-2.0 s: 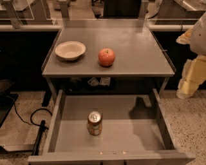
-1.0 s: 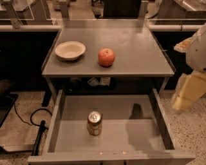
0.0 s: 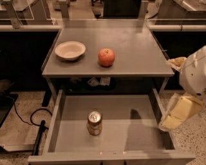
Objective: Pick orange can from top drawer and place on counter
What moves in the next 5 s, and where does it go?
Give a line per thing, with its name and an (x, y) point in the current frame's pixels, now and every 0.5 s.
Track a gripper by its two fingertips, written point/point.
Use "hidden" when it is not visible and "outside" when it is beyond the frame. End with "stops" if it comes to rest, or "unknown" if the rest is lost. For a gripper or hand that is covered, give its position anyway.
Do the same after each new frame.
robot gripper: (166, 62)/(162, 128) (163, 69)/(157, 130) (160, 75)/(153, 132) (155, 82)/(146, 134) (144, 88)/(136, 137) (140, 92)/(131, 140) (132, 97)/(123, 142) (128, 99)/(118, 141) (124, 99)/(113, 138) (120, 98)/(108, 136) (117, 99)/(104, 135)

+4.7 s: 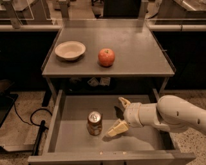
orange can: (95, 123) (95, 123) (95, 123) (95, 123) (95, 123) (95, 123) (95, 123) (95, 123) (95, 122) (96, 120) (98, 118)
robot gripper: (119, 98)/(107, 135) (116, 99)/(102, 135) (113, 100)/(98, 136) (111, 101)/(95, 136) (109, 100)/(92, 136) (106, 100)/(89, 137) (104, 102)/(87, 138) (102, 104)/(86, 137) (99, 108)/(87, 131) (98, 109)/(88, 127) (100, 107)/(89, 125)

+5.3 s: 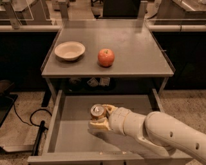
orange can: (99, 116) (107, 110) (106, 108) (113, 99) (121, 93) (129, 88) (132, 84) (136, 67) (139, 61) (140, 58) (144, 53)
robot gripper: (102, 106)/(89, 123) (110, 99)/(97, 116) (109, 97)/(96, 114) (116, 89)/(102, 104) (124, 83)/(110, 97) (133, 78)/(117, 91) (136, 74)/(121, 87) (142, 57)/(125, 69) (145, 51)/(127, 63) (146, 48)/(128, 59) (149, 43)/(132, 53)

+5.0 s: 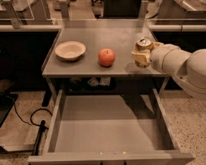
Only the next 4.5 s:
orange can: (144, 53) (145, 52) (147, 51) (147, 51) (147, 51) (148, 51) (148, 53) stops
robot gripper: (149, 43)/(132, 53) (151, 43)/(134, 53) (152, 43)/(136, 52) (153, 43)/(136, 51) (153, 43)/(137, 51) (153, 44)/(137, 51) (153, 46)/(138, 53) stops

